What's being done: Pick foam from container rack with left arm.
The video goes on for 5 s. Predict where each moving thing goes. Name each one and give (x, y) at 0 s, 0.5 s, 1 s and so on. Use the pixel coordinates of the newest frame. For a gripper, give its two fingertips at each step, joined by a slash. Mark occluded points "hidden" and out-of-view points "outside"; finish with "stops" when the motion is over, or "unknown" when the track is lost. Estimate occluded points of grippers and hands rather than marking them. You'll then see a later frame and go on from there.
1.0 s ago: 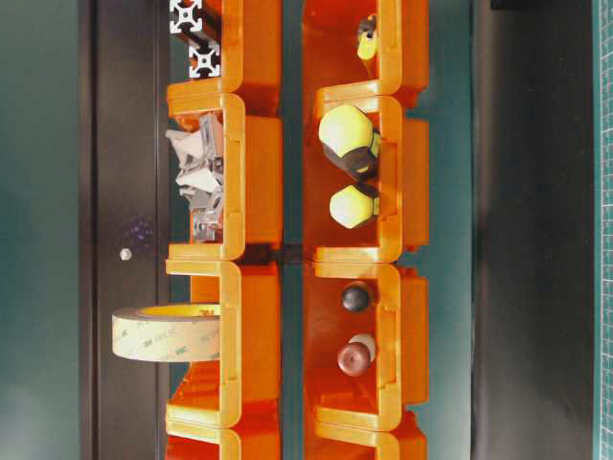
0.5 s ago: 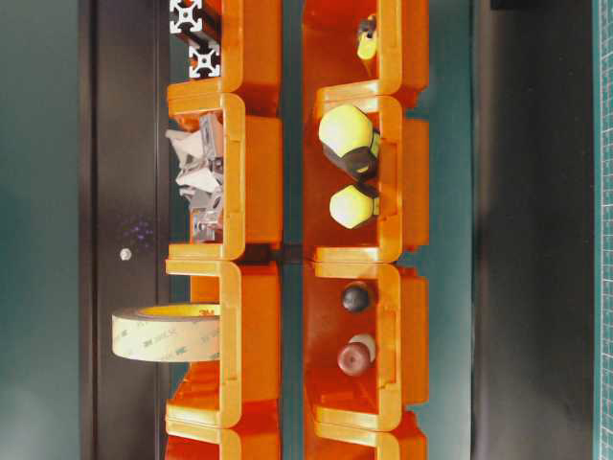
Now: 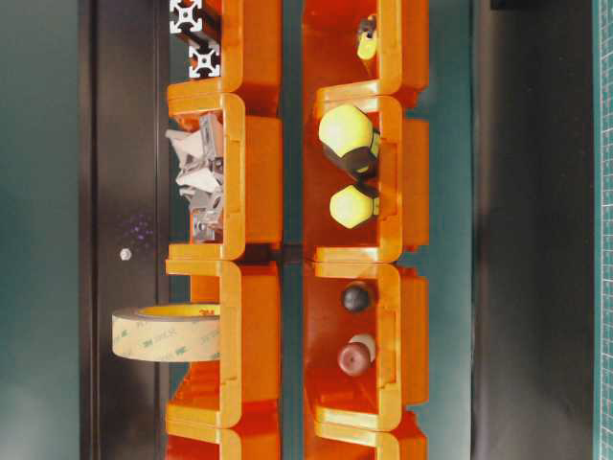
roll of 3M foam tape: (182, 333) (182, 333) (182, 333) (178, 332) (145, 324) (91, 314) (218, 356) (516, 358) (548, 364) hidden hidden
black gripper: outside (2, 346)/(92, 377) (70, 305)/(152, 346) (95, 286)/(161, 332) (76, 286)/(102, 307) (14, 303)/(32, 310) (168, 385)/(177, 354) (559, 395)/(508, 376) (605, 409)/(544, 379) (584, 407)/(518, 352) (450, 423)/(426, 356)

